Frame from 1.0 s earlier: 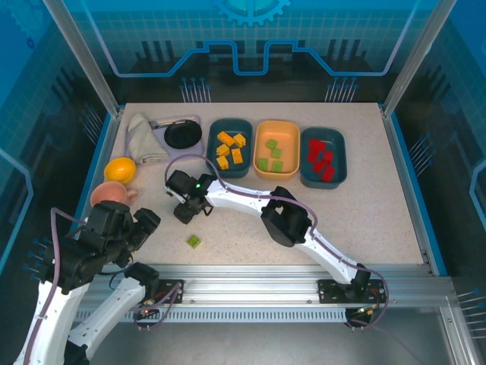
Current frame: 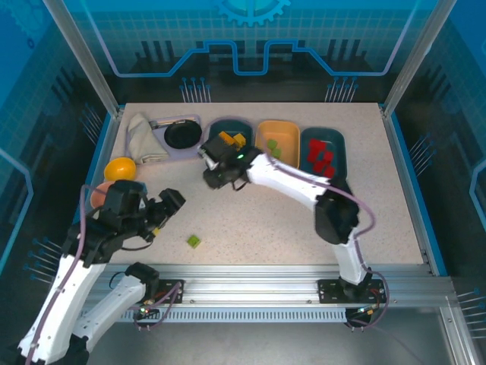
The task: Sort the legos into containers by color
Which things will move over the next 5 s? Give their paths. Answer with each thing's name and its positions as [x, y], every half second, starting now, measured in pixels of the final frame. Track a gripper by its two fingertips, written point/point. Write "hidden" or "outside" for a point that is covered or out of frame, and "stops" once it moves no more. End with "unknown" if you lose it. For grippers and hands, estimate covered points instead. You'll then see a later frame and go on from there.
robot's left gripper: [164, 221]/[182, 201] [210, 196]/[229, 179] [222, 177]/[240, 160] [216, 178]/[234, 161] [162, 206]/[182, 186] [129, 245]/[147, 222] [128, 251]/[147, 228] [138, 250]/[156, 228] [180, 221]/[198, 202] [211, 191]/[229, 175] [216, 181]/[234, 165]
robot's right gripper: [211, 180]/[218, 175] [276, 141]/[284, 141] [278, 137]/[284, 138] [274, 138]/[288, 140] [215, 175]/[234, 165] [191, 250]/[206, 230] [190, 249]/[201, 236] [196, 242]/[201, 235] [247, 169]/[254, 167] [278, 155]/[285, 154] [282, 158]/[290, 158]

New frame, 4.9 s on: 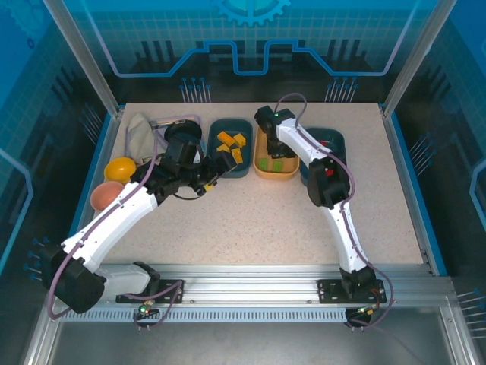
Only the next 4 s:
robot's left gripper: [216, 181]/[234, 166] [215, 181]/[233, 165] [200, 189]/[219, 173] [185, 201]/[209, 189] [155, 185]/[185, 182] [157, 178]/[182, 176] [158, 175]/[182, 173] stops
robot's right gripper: [282, 157]/[289, 157] [277, 159]/[291, 159] [280, 144]/[297, 145] [310, 203]/[339, 202] [329, 194]/[359, 196] [329, 183]/[356, 184] [325, 172]/[351, 173] [316, 167]/[342, 165] [317, 169]/[343, 166]

